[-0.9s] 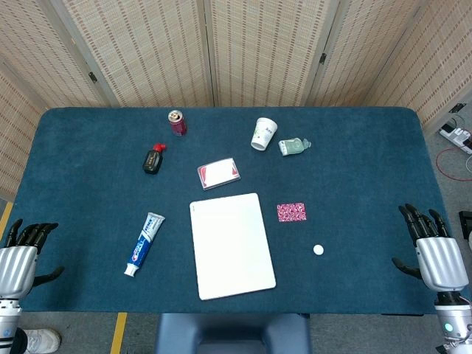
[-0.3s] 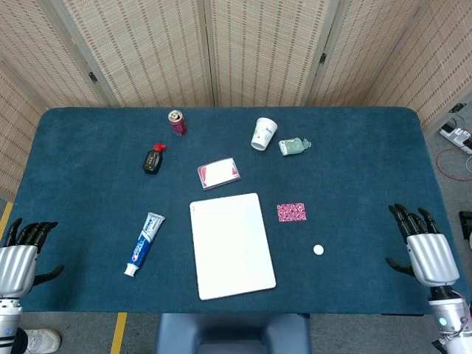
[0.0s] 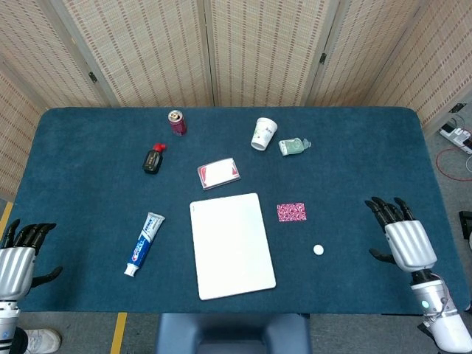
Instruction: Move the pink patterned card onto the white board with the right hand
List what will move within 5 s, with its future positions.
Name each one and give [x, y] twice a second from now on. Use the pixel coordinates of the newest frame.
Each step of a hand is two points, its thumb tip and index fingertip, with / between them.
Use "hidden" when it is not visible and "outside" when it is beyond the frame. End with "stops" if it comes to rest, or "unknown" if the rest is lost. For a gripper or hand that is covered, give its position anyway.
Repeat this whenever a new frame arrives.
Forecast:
pink patterned card: [291, 212] [291, 212] [291, 212] [291, 212] [291, 212] [291, 211] [291, 212] [279, 218] [250, 231] [240, 237] [241, 237]
left robot hand: [62, 268]/[55, 225] [60, 269]/[54, 227] [60, 271]/[55, 231] [60, 271]/[54, 232] [57, 272]/[52, 236] [56, 273]/[52, 238] [56, 273]/[51, 239] [55, 275]/[50, 240] [53, 275]/[48, 240] [55, 274]/[50, 239] [63, 274]/[59, 239]
right robot hand: [369, 250]/[365, 201] [327, 237]/[317, 199] [306, 230]/[297, 197] [302, 229]/[295, 200] [299, 225]/[293, 200] [297, 222]/[291, 200] [297, 222]/[292, 201] [287, 229]/[279, 205] [260, 240]/[249, 218] [259, 242]/[243, 211] [307, 251]/[296, 225]

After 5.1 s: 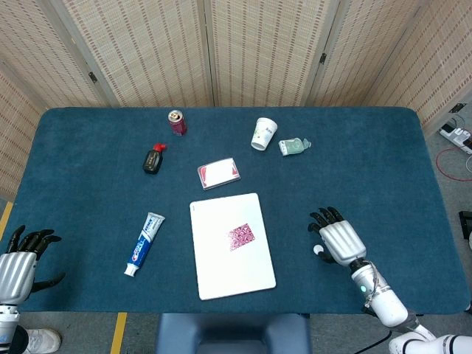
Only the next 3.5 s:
small white round magnet: [319, 250] [319, 250] [319, 250] [319, 250] [318, 248] [275, 237] [246, 235] [241, 235]
left robot hand: [65, 274]/[61, 239] [64, 274]/[60, 238] [64, 274]/[60, 239] [63, 274]/[58, 240] [62, 275]/[58, 240] [61, 274]/[57, 240] [55, 276]/[50, 241] [55, 276]/[49, 241]
right robot hand: [318, 254]/[309, 230] [328, 259]/[321, 240] [324, 259]/[318, 242] [319, 256]/[314, 243] [319, 254]/[314, 242] [280, 244]/[269, 231] [250, 241]/[236, 223] [246, 240]/[228, 215]

